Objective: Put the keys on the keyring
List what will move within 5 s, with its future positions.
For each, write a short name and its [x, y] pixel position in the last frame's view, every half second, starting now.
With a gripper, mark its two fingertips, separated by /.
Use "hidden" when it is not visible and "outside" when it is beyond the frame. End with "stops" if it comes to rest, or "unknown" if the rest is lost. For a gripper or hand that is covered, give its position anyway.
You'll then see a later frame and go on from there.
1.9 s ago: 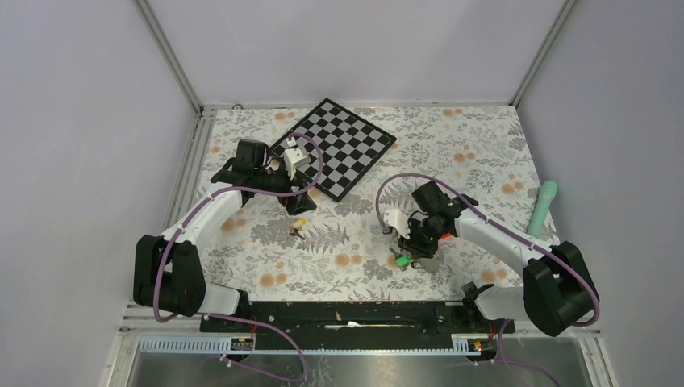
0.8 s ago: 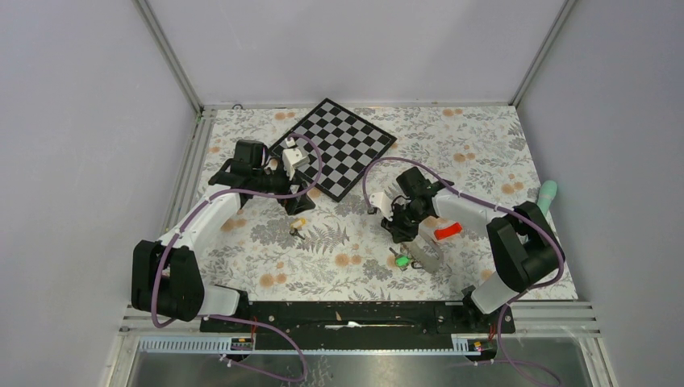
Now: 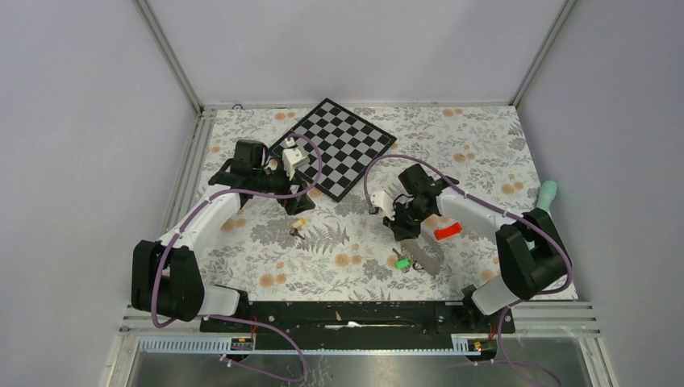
large metal keyring with tagged keys: [420, 257] [420, 256] [420, 255] [420, 254] [419, 252] [414, 250] [408, 247] [386, 225] [376, 211] [376, 212] [364, 204]
robot's left gripper: [303, 183]/[315, 205] [303, 183]/[315, 205] [303, 183]/[315, 205] [303, 184]/[315, 206] [303, 184]/[315, 206] [303, 184]/[315, 206] [303, 184]/[315, 206] [309, 181]/[318, 203] [349, 164]/[352, 187] [367, 174]/[366, 193] [369, 185]/[368, 193]
robot's right gripper: [397, 239]/[397, 239] [399, 237]/[399, 230] [397, 242]/[398, 234] [397, 236]/[398, 236] [399, 231]/[399, 231] [396, 232]/[396, 232] [396, 230]/[396, 230] [390, 211]/[390, 211] [380, 196]/[380, 196] [374, 189]/[374, 189] [370, 188]/[370, 188]

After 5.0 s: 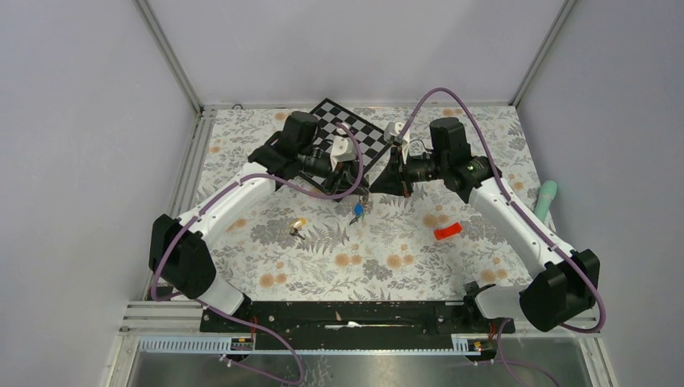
large metal keyring with tagged keys: [362, 203] [370, 216] [371, 219] [370, 206] [371, 207] [371, 211] [370, 217] [379, 223] [370, 229] [371, 226] [372, 224]
robot's left gripper: [370, 186]/[369, 193] [372, 193]/[372, 193] [370, 199]/[370, 199] [371, 189]/[371, 189] [373, 189]/[373, 189] [374, 190]/[374, 190] [375, 186]/[373, 198] [372, 190]/[369, 206] [377, 205]/[374, 213] [377, 207]/[377, 207] [374, 195]/[374, 195]
robot's right gripper: [370, 188]/[370, 188] [370, 191]/[371, 189] [377, 191]/[378, 181] [377, 197]/[378, 185] [375, 194]/[376, 185] [373, 190]/[373, 190] [372, 198]/[372, 198] [377, 210]/[377, 210] [378, 209]/[378, 209] [377, 207]/[377, 207] [379, 201]/[383, 188]

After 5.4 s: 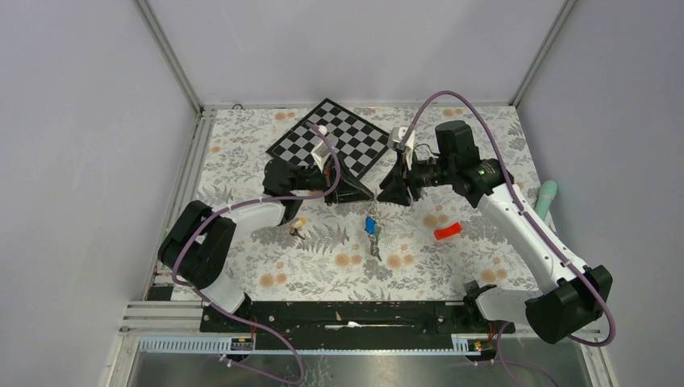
robot's right gripper: [377, 198]/[379, 187] [378, 201]/[379, 192] [377, 203]/[378, 195] [376, 202]/[377, 197] [375, 201]/[375, 201] [378, 204]/[378, 204] [381, 209]/[381, 209] [381, 209]/[381, 209] [381, 208]/[381, 208] [379, 197]/[383, 182] [376, 202]/[378, 188]

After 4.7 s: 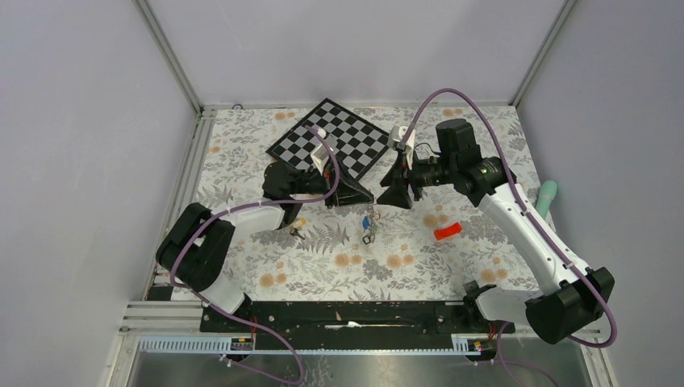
robot's left gripper: [374, 197]/[374, 197] [374, 194]/[374, 195] [374, 194]/[374, 194] [374, 193]/[373, 197] [372, 184]/[370, 198] [377, 206]/[374, 218] [380, 207]/[378, 216] [380, 209]/[379, 214] stops
robot's right gripper: [377, 200]/[380, 184] [376, 203]/[377, 191] [374, 199]/[374, 195] [376, 199]/[376, 199] [381, 208]/[381, 208] [383, 211]/[383, 211] [383, 212]/[383, 212] [382, 214]/[382, 214] [383, 213]/[383, 213] [384, 203]/[386, 195] [383, 204]/[383, 198]

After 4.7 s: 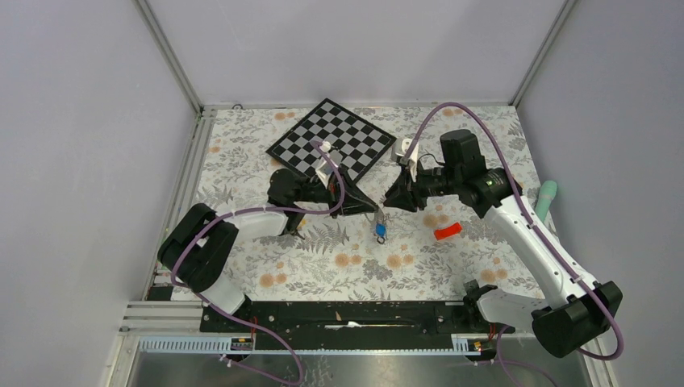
large metal keyring with tagged keys: [381, 221] [379, 226] [378, 227] [381, 225] [387, 232] [391, 238] [387, 239] [383, 241] stops
robot's left gripper: [379, 208]/[379, 208] [378, 208]/[378, 208] [378, 208]/[378, 208] [379, 208]/[378, 208] [361, 178]/[363, 186] [315, 197]/[322, 208] [294, 216]/[300, 221] [287, 223]/[296, 227] stops
robot's right gripper: [384, 203]/[385, 196] [381, 206]/[381, 201] [379, 208]/[379, 208] [380, 209]/[380, 209] [392, 217]/[392, 217] [392, 218]/[392, 218] [386, 223]/[386, 223] stops

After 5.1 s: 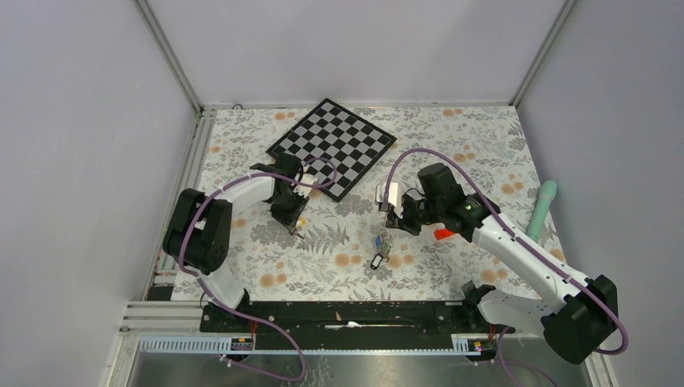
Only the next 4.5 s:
large metal keyring with tagged keys: [382, 242] [382, 242] [379, 244] [369, 242] [362, 244] [358, 243] [360, 242] [363, 244] [359, 245] [356, 245]
key with yellow tag: [298, 227] [299, 228] [307, 209] [321, 209] [340, 211] hidden hidden hidden hidden hidden
robot's left gripper: [289, 227]/[293, 229] [292, 229]/[292, 229] [305, 208]/[305, 208] [319, 205]/[319, 206] [343, 208]/[343, 208] [358, 214]/[358, 214] [356, 214]/[356, 214] [350, 215]/[350, 216] [352, 224]/[352, 224] [354, 226]/[354, 226]
robot's right gripper: [386, 225]/[386, 225] [386, 225]/[386, 225] [382, 227]/[382, 227] [372, 226]/[372, 226] [362, 226]/[362, 226] [359, 227]/[359, 227] [360, 226]/[360, 226] [362, 231]/[362, 231] stops

